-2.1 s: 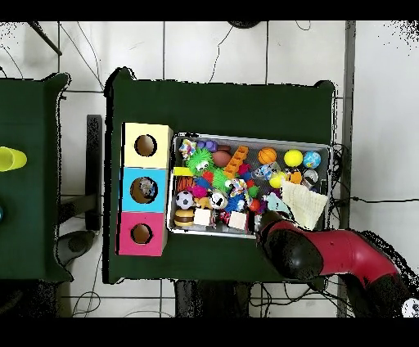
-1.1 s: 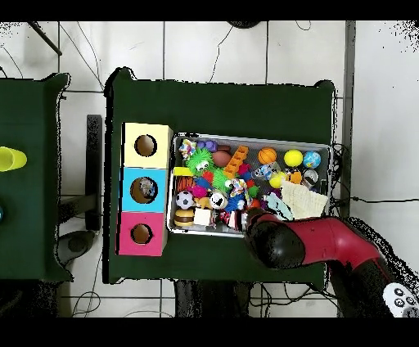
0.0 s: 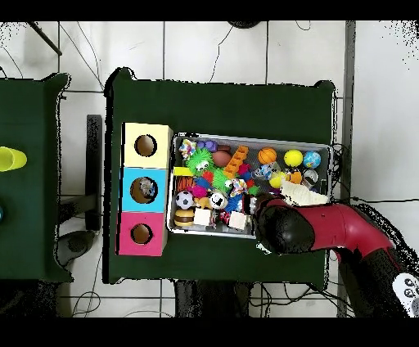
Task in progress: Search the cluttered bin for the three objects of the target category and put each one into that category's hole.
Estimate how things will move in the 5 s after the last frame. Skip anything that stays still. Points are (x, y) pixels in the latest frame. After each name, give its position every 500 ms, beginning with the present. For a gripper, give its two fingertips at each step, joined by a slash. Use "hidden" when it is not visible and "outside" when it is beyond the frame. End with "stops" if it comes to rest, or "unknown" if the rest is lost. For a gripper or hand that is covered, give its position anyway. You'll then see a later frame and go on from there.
gripper: (253, 194)/(266, 193) (252, 194)/(265, 194) (253, 197)/(266, 196) (251, 199)/(264, 197) (248, 199)/(261, 197) (251, 201)/(264, 199) (255, 204)/(268, 202) (257, 205)/(269, 203) (255, 206)/(267, 204) (251, 208)/(264, 206) (251, 209)/(263, 207)

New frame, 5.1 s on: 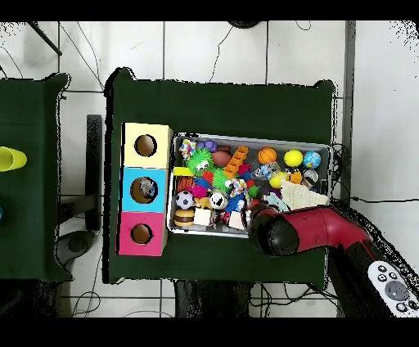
gripper: (251, 209)/(263, 207) (250, 209)/(262, 207) (250, 210)/(262, 208) (252, 211)/(265, 209) (255, 213)/(267, 210) (256, 212)/(266, 210) (261, 211)/(261, 211) (261, 211)/(261, 211) (256, 213)/(269, 211) (258, 215)/(271, 213) (261, 222)/(273, 221)

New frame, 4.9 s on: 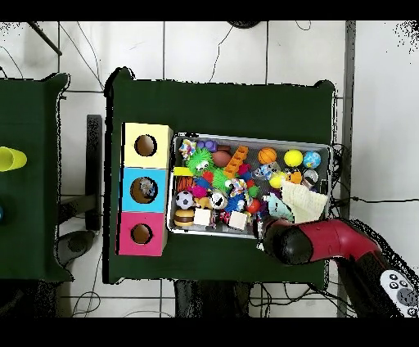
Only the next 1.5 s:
light blue cloth: (279, 218) (283, 223) (290, 229) (295, 232)
gripper: (259, 220)/(271, 218) (268, 226)/(280, 226) (276, 230)/(288, 231) (283, 229)/(294, 229)

